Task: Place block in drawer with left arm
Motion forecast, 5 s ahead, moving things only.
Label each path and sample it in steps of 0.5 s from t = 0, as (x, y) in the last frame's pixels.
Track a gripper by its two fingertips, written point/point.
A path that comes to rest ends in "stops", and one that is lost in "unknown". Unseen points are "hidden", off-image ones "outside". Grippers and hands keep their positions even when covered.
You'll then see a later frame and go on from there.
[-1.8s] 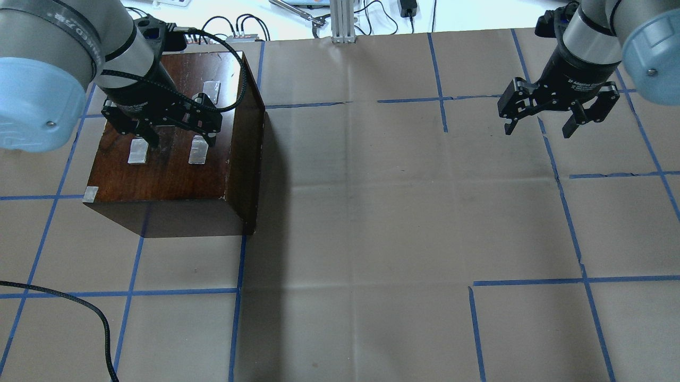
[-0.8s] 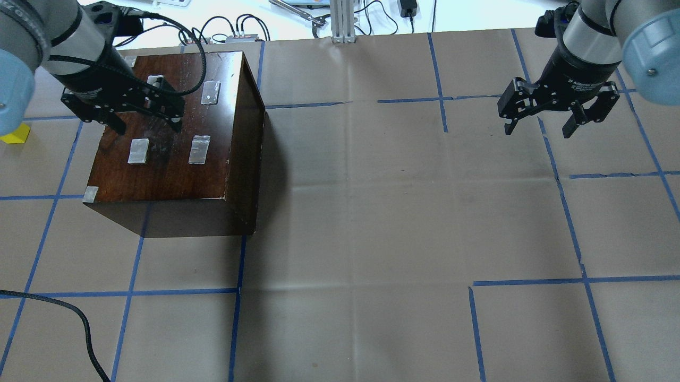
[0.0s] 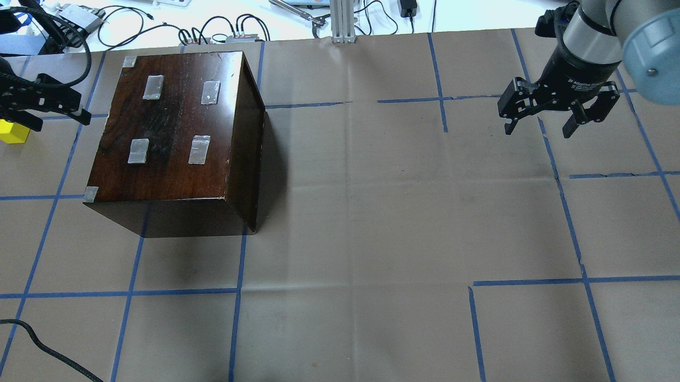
robot's left gripper: (45, 126)/(89, 120) (23, 136)/(60, 128) (25, 135)/(58, 125) (44, 137)/(73, 126) (64, 143)/(91, 132) (81, 141)/(107, 132) (85, 141)/(110, 133) (89, 143)/(114, 134) (88, 142)/(113, 134) (81, 141)/(107, 132) (76, 140)/(102, 133)

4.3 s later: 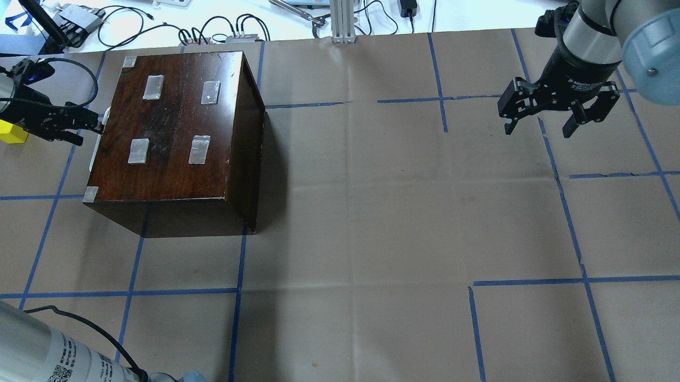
light wooden drawer: (161, 139) (154, 139) (146, 140) (137, 140) (129, 141) (123, 141) (120, 142) (115, 142) (105, 143) (99, 143) (95, 143)
robot's left gripper: (83, 141)/(108, 133) (77, 140)/(103, 133) (65, 139)/(92, 132) (55, 140)/(84, 133) (45, 141)/(74, 134) (38, 142)/(68, 137) (35, 141)/(66, 137) (31, 141)/(62, 137) (17, 146)/(48, 144) (8, 142)/(40, 140) outside/(25, 131)

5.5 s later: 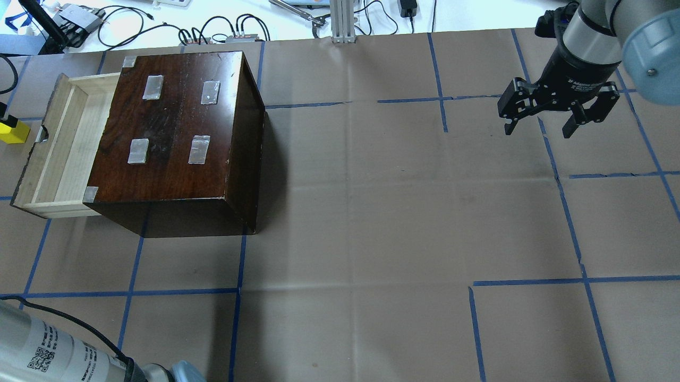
yellow block: (14, 131) (14, 131) (14, 131) (14, 131) (14, 131) (14, 131) (13, 131) hidden hidden hidden (0, 110)
robot's left gripper: outside/(13, 123) outside outside outside outside/(3, 120) outside/(16, 127) outside/(24, 131) outside/(14, 128) outside outside outside

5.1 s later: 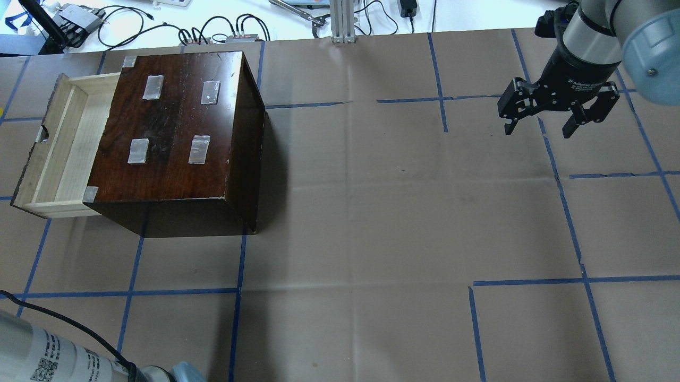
yellow block: (0, 110) (31, 114) (74, 120) (83, 125) (85, 133) (86, 141) stops
robot's left gripper: outside (30, 118)/(53, 114) (70, 125)/(93, 121) (81, 129)/(104, 126) (79, 130)/(102, 126) (62, 123)/(101, 117) (45, 119)/(88, 113) (41, 117)/(88, 109) (82, 117)/(133, 105) (128, 123)/(180, 111) (151, 131)/(203, 121)

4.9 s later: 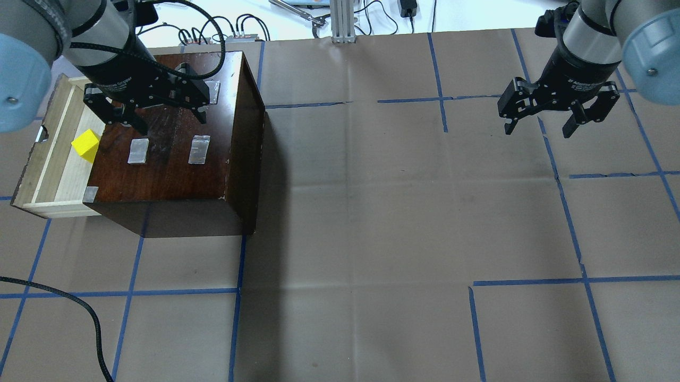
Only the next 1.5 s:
robot's left gripper: (148, 130)/(200, 119) (157, 133)/(208, 129) (165, 133)/(216, 134) (163, 132)/(215, 133)

